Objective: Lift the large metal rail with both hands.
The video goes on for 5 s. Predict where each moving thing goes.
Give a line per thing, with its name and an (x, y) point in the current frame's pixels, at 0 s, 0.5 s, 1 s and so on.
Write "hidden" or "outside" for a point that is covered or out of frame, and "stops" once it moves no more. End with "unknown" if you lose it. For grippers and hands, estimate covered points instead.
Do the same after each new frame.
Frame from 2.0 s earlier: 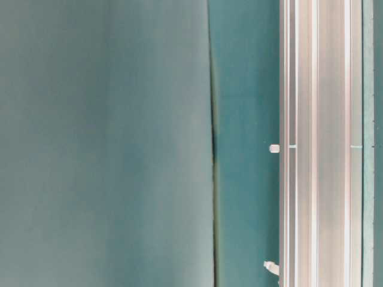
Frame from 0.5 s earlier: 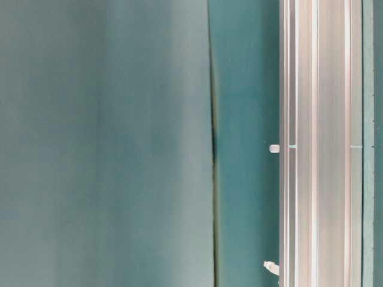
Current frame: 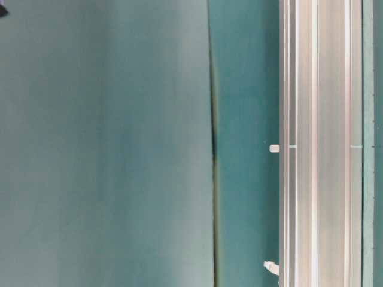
large aluminium rail: (321, 145) (321, 145) (321, 145) (321, 145) (321, 145) (321, 145) (321, 145) (297, 145) (196, 144) (93, 140) (32, 136)

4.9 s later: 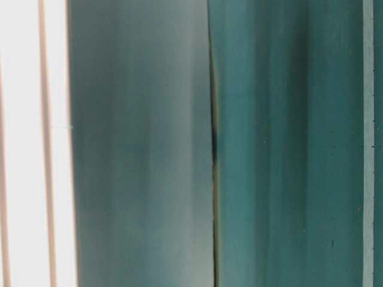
large aluminium rail: (32, 136) hidden hidden hidden hidden hidden (203, 148) (265, 144) (304, 146) (311, 146) (318, 147)

